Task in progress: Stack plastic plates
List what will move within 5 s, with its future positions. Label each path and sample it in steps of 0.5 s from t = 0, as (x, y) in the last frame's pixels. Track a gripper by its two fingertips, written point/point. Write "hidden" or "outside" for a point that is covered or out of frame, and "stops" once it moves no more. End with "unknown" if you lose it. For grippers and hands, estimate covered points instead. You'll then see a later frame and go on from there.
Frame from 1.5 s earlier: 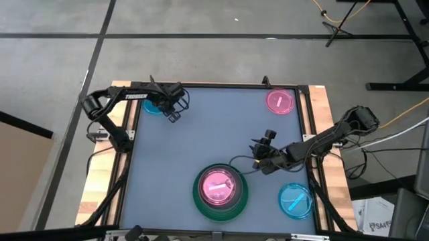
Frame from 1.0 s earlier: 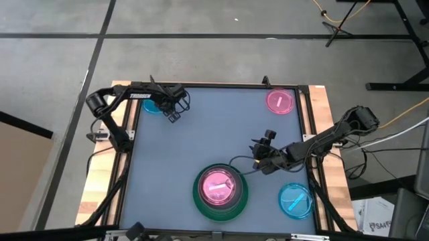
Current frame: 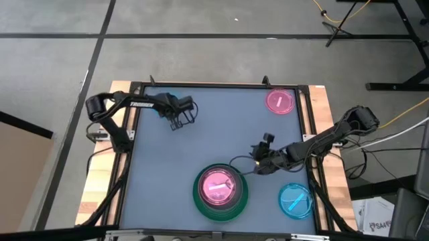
translucent blue plate: (166, 104) (183, 128) (201, 152) (218, 175) (218, 179) (218, 182) stops
robot's left gripper: (172, 112)/(172, 112) (187, 131)/(187, 131) (199, 157)/(199, 157) (212, 190)/(212, 190) (212, 204)/(212, 204) (211, 204)/(210, 208) (206, 222)/(204, 226) (206, 224)/(205, 228) (207, 227)/(207, 231) stops
robot's right gripper: (249, 152)/(251, 147) (248, 169)/(249, 163) (255, 197)/(254, 190) (261, 211)/(259, 204) (261, 210)/(259, 203) (260, 209)/(258, 203) (264, 204)/(263, 197) (270, 208)/(271, 202) (280, 199)/(283, 193) (290, 187)/(291, 181) (290, 183)/(292, 178)

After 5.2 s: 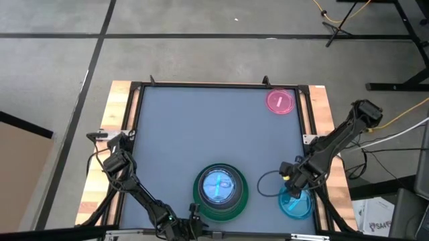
translucent blue plate: (296, 201) (292, 203) (287, 204) (280, 204) (262, 197) (243, 190) (222, 184) stops
robot's left gripper: (209, 227)/(209, 231) (210, 226)/(209, 231) (210, 226)/(210, 231) (209, 227)/(209, 231) (204, 226)/(203, 231) (203, 227)/(203, 231) (203, 227)/(203, 231) (203, 226)/(202, 231) (197, 210)/(197, 214) (193, 171)/(193, 175) (199, 156)/(200, 160)
robot's right gripper: (290, 184)/(292, 179) (291, 185)/(293, 179) (291, 186)/(291, 184) (285, 190)/(285, 190) (276, 196)/(276, 196) (255, 180)/(255, 180) (233, 167)/(233, 167) (232, 172)/(232, 172) (233, 177)/(234, 172) (246, 142)/(248, 136) (263, 112)/(268, 107)

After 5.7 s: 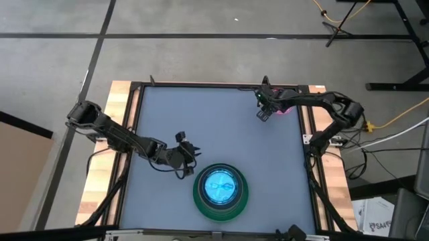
translucent pink plate: (280, 101) (280, 101) (284, 96) (268, 104) (247, 122) (234, 148) (224, 171) (219, 183) stops
robot's left gripper: (201, 149)/(202, 153) (201, 150)/(202, 154) (201, 151)/(202, 155) (201, 154)/(201, 158) (200, 164)/(200, 168) (193, 185)/(193, 189) (191, 203)/(190, 208) stops
robot's right gripper: (267, 109)/(271, 104) (268, 106)/(271, 102) (271, 103)/(271, 103) (261, 110)/(261, 110) (247, 131)/(247, 131) (237, 161)/(237, 161) (232, 188)/(232, 188) (227, 198)/(227, 198) (227, 200)/(227, 200) (229, 201)/(227, 196) (230, 170)/(230, 163)

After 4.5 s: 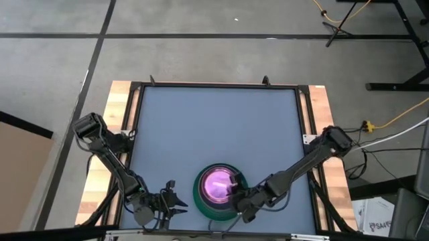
translucent blue plate: (219, 185) (219, 185) (219, 185) (219, 185) (219, 184) (220, 178) (214, 159) (216, 145) stops
translucent blue plate: (220, 185) (220, 185) (220, 185) (220, 185) (220, 184) (221, 177) (214, 159) (216, 145) stops
translucent pink plate: (219, 185) (219, 185) (219, 185) (219, 185) (220, 183) (221, 177) (214, 158) (216, 145) stops
translucent pink plate: (218, 186) (218, 186) (218, 186) (218, 186) (219, 184) (219, 179) (214, 159) (215, 146) stops
dark gray plate: (220, 188) (220, 188) (220, 188) (220, 188) (221, 186) (222, 181) (216, 160) (217, 147) stops
large green plate: (221, 192) (221, 192) (221, 192) (221, 192) (221, 190) (222, 185) (216, 163) (217, 149) stops
robot's left gripper: (188, 207)/(188, 211) (189, 206)/(189, 210) (190, 205)/(189, 209) (190, 204)/(190, 208) (191, 203)/(190, 207) (191, 203)/(191, 207) (191, 203)/(191, 207) (191, 203)/(191, 207) (194, 200)/(194, 204) (204, 174)/(203, 178) (198, 143)/(198, 147)
robot's right gripper: (229, 201)/(227, 196) (230, 170)/(230, 163) (226, 162)/(227, 156) (225, 163)/(226, 158) (226, 163)/(227, 160) (225, 157)/(225, 157) (223, 138)/(223, 138) (224, 125)/(224, 125) (225, 128)/(227, 123) (233, 125)/(234, 119) (248, 123)/(249, 117)

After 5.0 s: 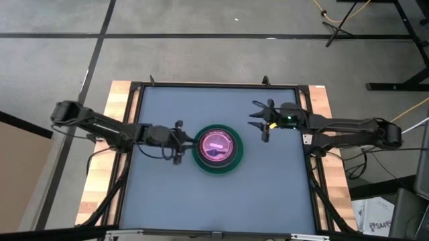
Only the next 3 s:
robot's left gripper: (198, 143)/(198, 147) (185, 132)/(185, 136) (176, 126)/(177, 129) (170, 125)/(171, 128) stops
robot's right gripper: (248, 123)/(249, 117) (257, 121)/(257, 120) (265, 121)/(265, 120) (269, 120)/(269, 120) (268, 124)/(268, 124) stops

